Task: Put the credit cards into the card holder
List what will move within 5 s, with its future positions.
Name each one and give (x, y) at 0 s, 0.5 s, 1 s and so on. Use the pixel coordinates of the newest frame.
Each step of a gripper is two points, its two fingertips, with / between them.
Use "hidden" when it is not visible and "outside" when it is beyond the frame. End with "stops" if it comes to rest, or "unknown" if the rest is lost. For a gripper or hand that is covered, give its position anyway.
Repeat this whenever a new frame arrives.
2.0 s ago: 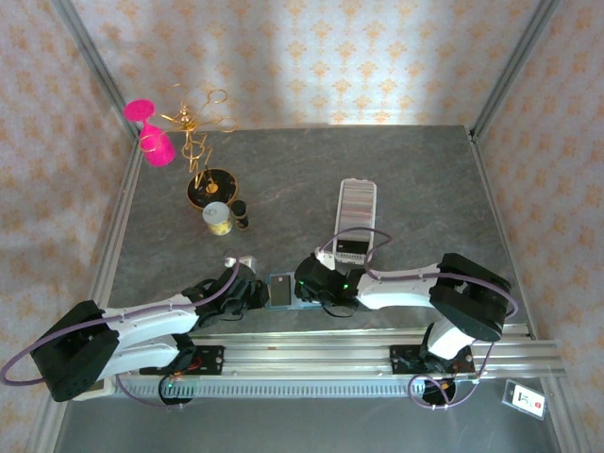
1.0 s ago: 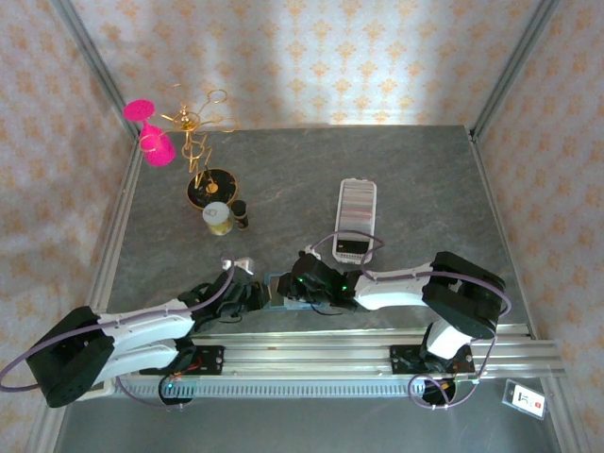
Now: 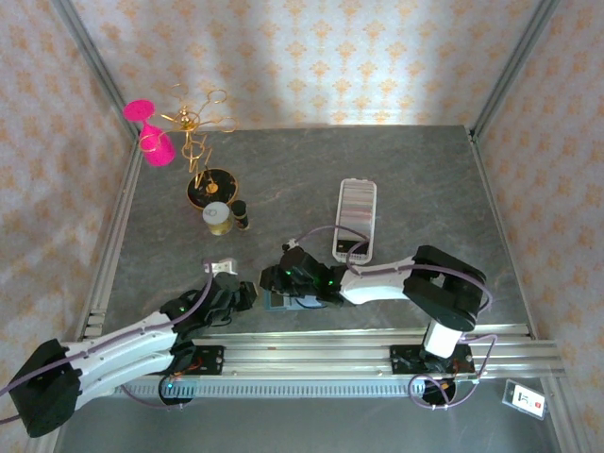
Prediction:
black credit card: (352, 246) (352, 246) hidden (352, 246) (352, 246) (352, 246) (352, 246) (351, 243) (340, 227) (327, 246) (313, 265)
robot's left gripper: (249, 289)/(253, 287) (234, 282)/(240, 280) (249, 280)/(258, 278) (260, 277)/(269, 275) (259, 280)/(267, 278) (259, 281)/(266, 279) (259, 282)/(265, 281) (258, 282)/(265, 280) (255, 284)/(270, 280) (255, 288)/(269, 285) (260, 291)/(269, 289)
robot's right gripper: (262, 279)/(269, 281) (242, 260)/(249, 261) (303, 210)/(314, 202) (355, 240)/(361, 218) (354, 247)/(355, 228) (352, 240)/(352, 231) (353, 233)/(353, 233) (355, 234)/(355, 234) (346, 228)/(346, 228) (322, 255)/(322, 255) (309, 280)/(309, 280)

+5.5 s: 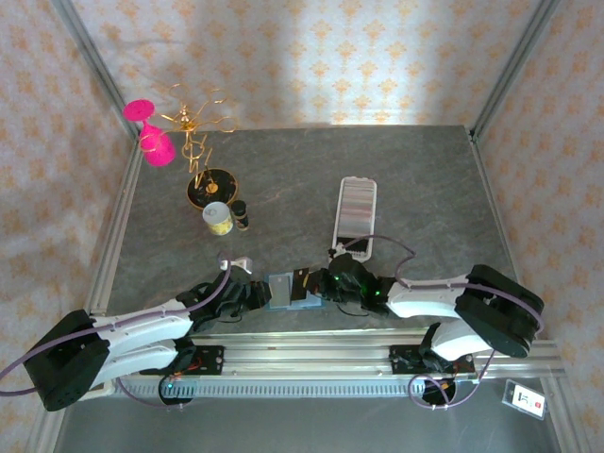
black credit card: (300, 284) (298, 286) (295, 288) (293, 291) (290, 291) (287, 292) (282, 293) stops
robot's right gripper: (306, 281)/(306, 281) (304, 286)/(304, 286) (302, 289)/(302, 289) (298, 289)/(298, 289) (297, 289)/(297, 289) (290, 288)/(294, 289) (288, 288)/(288, 288) (286, 287)/(290, 288) (306, 290)/(314, 291) (296, 292)/(305, 293) (283, 289)/(291, 291)

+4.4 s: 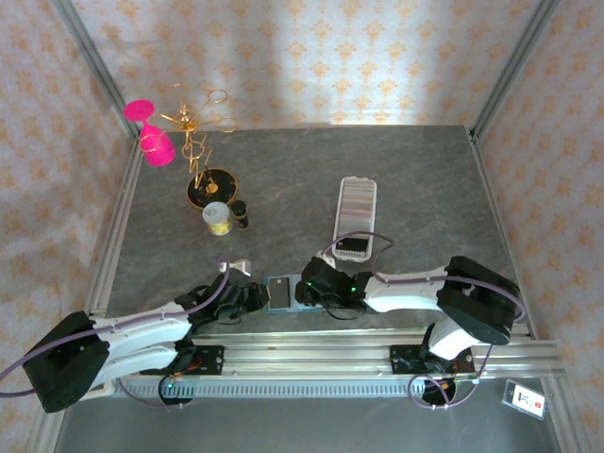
blue card holder: (293, 293) (294, 293) (294, 293) (285, 291) (280, 290) (278, 289) (277, 289) (279, 288) (288, 289) stops
black credit card: (279, 293) (279, 293) (278, 293) (268, 290) (263, 289) (261, 288) (261, 288) (262, 287) (271, 290) (276, 291) (278, 291)
robot's left gripper: (263, 293)/(268, 292) (264, 293)/(267, 293) (264, 293)/(266, 292) (256, 288)/(257, 287) (239, 284)/(243, 282) (235, 286)/(240, 284) (243, 289)/(248, 287) (246, 289)/(248, 288) (258, 289)/(259, 289) (264, 293)/(265, 293) (253, 292)/(258, 290)
robot's right gripper: (300, 292)/(309, 293) (286, 290)/(294, 291) (276, 287)/(284, 289) (267, 284)/(274, 286) (247, 275)/(254, 278) (261, 271)/(272, 273) (283, 283)/(297, 284) (276, 283)/(291, 285) (272, 283)/(285, 285) (271, 277)/(283, 281) (262, 277)/(274, 280)

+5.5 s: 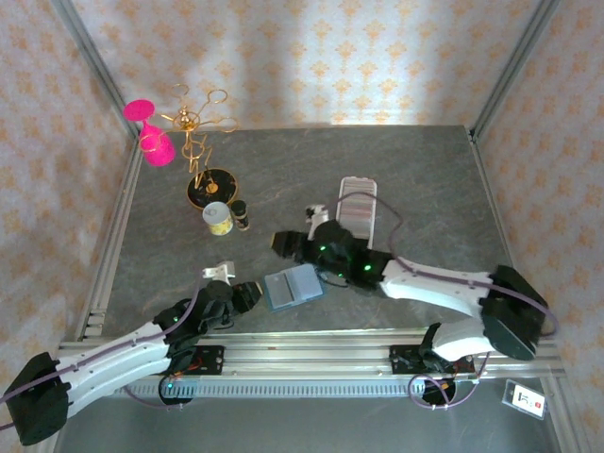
black credit card: (352, 244) (352, 244) (352, 244) (352, 244) (352, 244) (352, 244) (352, 245) (351, 246) (346, 256) stops
robot's left gripper: (253, 289)/(258, 287) (294, 295)/(296, 295) (282, 297)/(285, 297) (271, 295)/(273, 294) (266, 290)/(270, 289) (267, 287)/(273, 287) (265, 289)/(270, 288) stops
robot's right gripper: (273, 238)/(288, 239) (321, 217)/(339, 204) (347, 242)/(356, 224) (357, 241)/(363, 224) (357, 242)/(361, 225) (355, 239)/(357, 228) (356, 237)/(357, 230) (358, 233)/(358, 230) (353, 235)/(356, 222) (341, 253)/(347, 231) (339, 268)/(347, 242)

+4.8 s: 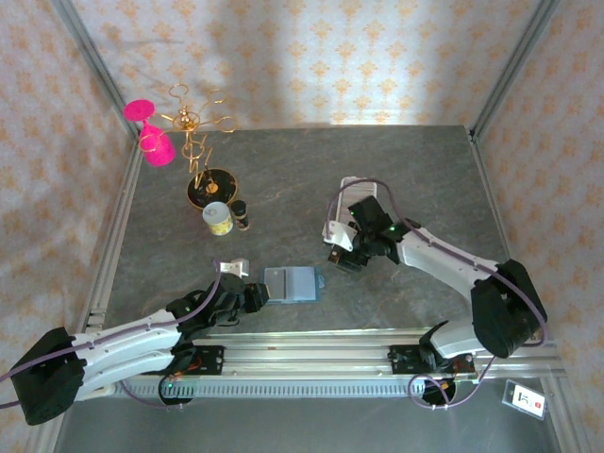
black credit card: (345, 257) (345, 258) (344, 258) (343, 255) (343, 255) (343, 255) (343, 255) (343, 256) (344, 257) (342, 254) (328, 244)
robot's left gripper: (261, 290)/(267, 289) (261, 289)/(267, 288) (261, 289)/(267, 288) (261, 289)/(266, 288) (260, 289)/(266, 288) (260, 289)/(266, 288) (261, 288)/(266, 287) (263, 284)/(268, 283) (273, 277)/(278, 276) (286, 268)/(293, 265) (301, 247)/(308, 244)
robot's right gripper: (340, 262)/(346, 238) (339, 269)/(347, 240) (339, 268)/(348, 239) (339, 263)/(347, 236) (341, 266)/(349, 239) (343, 265)/(350, 240) (344, 267)/(350, 243) (344, 268)/(349, 248) (346, 267)/(350, 250) (343, 262)/(347, 245) (328, 254)/(333, 235)

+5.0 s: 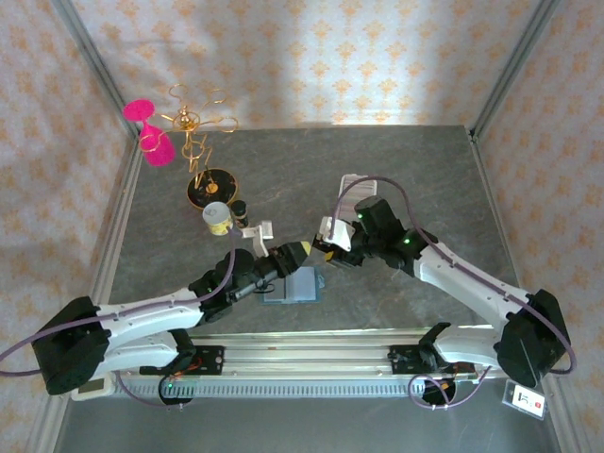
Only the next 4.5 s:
black credit card: (328, 244) (326, 239) (318, 236) (314, 241) (316, 253) (318, 259) (315, 262) (306, 277) (300, 282) (296, 281)
robot's left gripper: (301, 247)/(308, 244) (313, 241)/(317, 240) (315, 237)/(315, 237) (299, 240)/(299, 240) (305, 252)/(305, 252) (306, 256)/(306, 256) (285, 236)/(297, 251) (254, 274)/(270, 274) (252, 282)/(263, 280) (257, 285)/(266, 283)
robot's right gripper: (327, 254)/(332, 235) (323, 252)/(329, 233) (322, 257)/(333, 225) (324, 263)/(334, 231) (318, 262)/(320, 245) (319, 258)/(319, 255) (318, 259)/(318, 259) (306, 276)/(306, 276) (300, 278)/(300, 278) (297, 277)/(297, 277)

